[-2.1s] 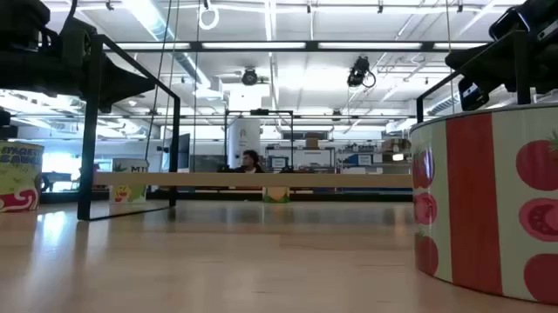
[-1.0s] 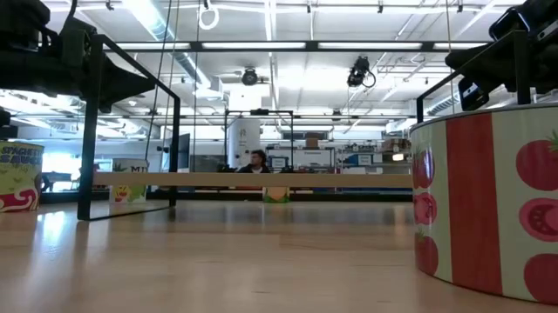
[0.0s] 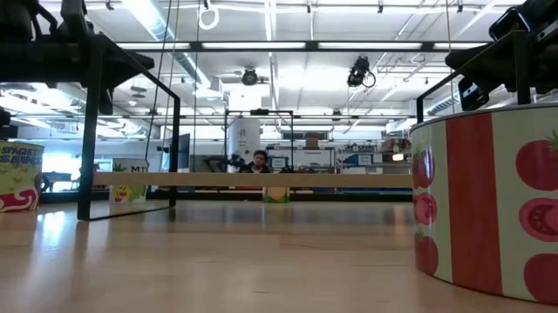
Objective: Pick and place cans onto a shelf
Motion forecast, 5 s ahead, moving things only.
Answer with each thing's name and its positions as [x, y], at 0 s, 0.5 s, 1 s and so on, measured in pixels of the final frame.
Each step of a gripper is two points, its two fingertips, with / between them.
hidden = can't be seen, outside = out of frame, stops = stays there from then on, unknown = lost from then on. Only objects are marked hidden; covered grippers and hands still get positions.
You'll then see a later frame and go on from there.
spaghetti sauce can: [13, 177] [13, 177] [13, 177] [13, 177] [13, 177] [13, 177] [13, 177] [14, 177] [20, 163] [23, 106] hidden
robot's left gripper: [155, 65]/[155, 62] [144, 44]/[144, 44] [48, 100]/[55, 95] [39, 121]/[42, 117] [39, 105]/[44, 93] [39, 105]/[59, 97] [15, 128]/[37, 123] [21, 147]/[32, 148] [17, 151]/[17, 152] [50, 42]/[50, 41] outside

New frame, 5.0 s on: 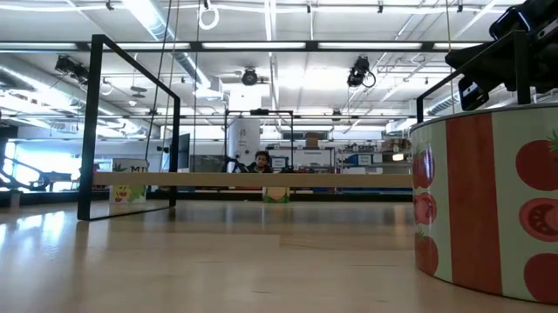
spaghetti sauce can: hidden [212, 30] [224, 106] [217, 126] [211, 136] [204, 146] stops
robot's left gripper: outside [206, 13]/[206, 12] [223, 86]/[222, 85] [221, 109]/[221, 109] [207, 127]/[208, 127] [207, 109]/[210, 106] outside outside outside outside outside
robot's right gripper: [447, 59]/[445, 61] [447, 59]/[445, 61] [447, 59]/[445, 61] [447, 59]/[445, 61] [447, 59]/[445, 61] [447, 59]/[445, 61] [447, 57]/[445, 60] [447, 57]/[445, 59] [449, 48]/[447, 50] outside outside

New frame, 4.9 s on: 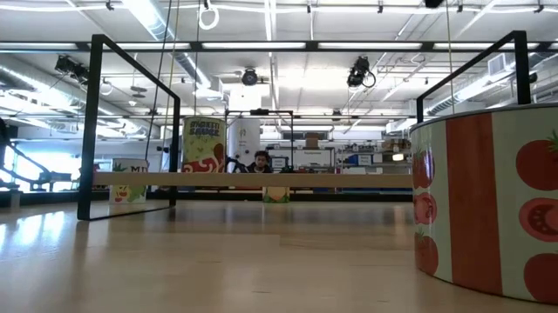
red-striped tomato can: [507, 203] [507, 203] [507, 203] [507, 203] [452, 82] [270, 122] [269, 150] [272, 154] stops
robot's left gripper: outside outside outside outside outside outside outside outside outside outside [264, 84]/[283, 78]
robot's right gripper: outside outside outside/[397, 94] outside/[397, 193] [446, 86]/[368, 117] [257, 123]/[270, 126] [255, 148]/[267, 151] [259, 150]/[273, 154] [260, 99]/[274, 108] [337, 3]/[343, 25] outside/[366, 15]

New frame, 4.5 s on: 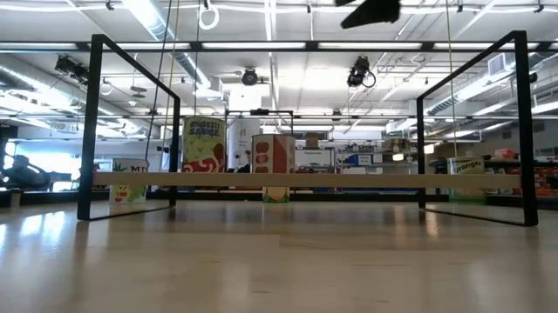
green peach can: [276, 188] [276, 188] [276, 188] [276, 188] [275, 188] [282, 174] [301, 141] [321, 108] [291, 132] [275, 143] [271, 145]
robot's left gripper: outside [264, 84]/[283, 78] [271, 148]/[290, 149] [256, 175]/[277, 176] [262, 182]/[272, 182] [264, 179]/[265, 179] [274, 101]/[274, 101] [306, 74]/[307, 73] [300, 128]/[300, 128] [271, 130]/[271, 130] [263, 132]/[267, 130]
robot's right gripper: [337, 3]/[343, 25] outside/[366, 15] [371, 0]/[362, 26] [362, 18]/[358, 38] [362, 19]/[358, 39] [367, 27]/[362, 45] [369, 30]/[364, 47] [370, 26]/[365, 46] [374, 18]/[367, 42] stops

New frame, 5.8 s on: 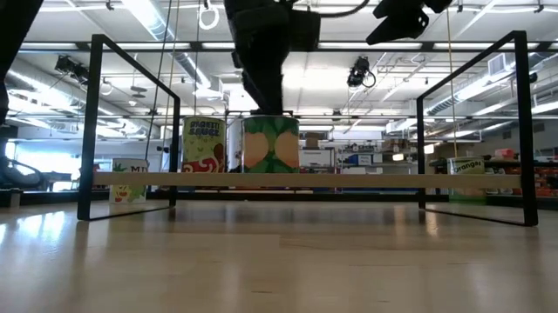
green peach can: [270, 145] [264, 146] [258, 146] [255, 147] stops
robot's left gripper: [277, 123]/[280, 114] [273, 141]/[272, 132] [260, 145]/[258, 139] [255, 146]/[254, 142] [255, 147]/[255, 142] [255, 147]/[254, 142] [254, 142]/[253, 136] [256, 104]/[254, 90] [241, 21]/[235, 2] [209, 42]/[213, 37] [196, 52]/[205, 48]
robot's right gripper: [375, 16]/[368, 42] [376, 17]/[368, 42] [377, 18]/[370, 44] [378, 17]/[370, 44] [379, 16]/[370, 44] [379, 16]/[370, 44] [379, 16]/[370, 44] [375, 15]/[367, 41] [352, 32]/[358, 40] [368, 83]/[387, 80] [399, 114]/[423, 110]

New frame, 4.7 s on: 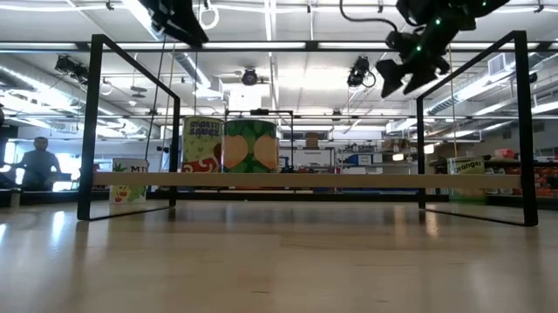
oranges can: [466, 180] [466, 180] [466, 180] [466, 180] [466, 180] [466, 180] [463, 178] [445, 168] [380, 152] [336, 173] [332, 176]
robot's left gripper: [201, 47]/[208, 42] [196, 51]/[205, 47] [196, 51]/[205, 48] [192, 56]/[201, 53] [190, 58]/[199, 55] [190, 58]/[199, 55] [190, 58]/[199, 55] [190, 58]/[198, 55] [195, 50]/[203, 45] stops
robot's right gripper: [383, 96]/[405, 93] [406, 123]/[431, 117] [414, 147]/[434, 137] [434, 151]/[446, 145] [446, 146]/[452, 144] [447, 164]/[450, 160] [470, 170]/[467, 168] [459, 166]/[458, 162] [379, 144]/[385, 139] [336, 167]/[342, 164] [331, 167]/[336, 167]

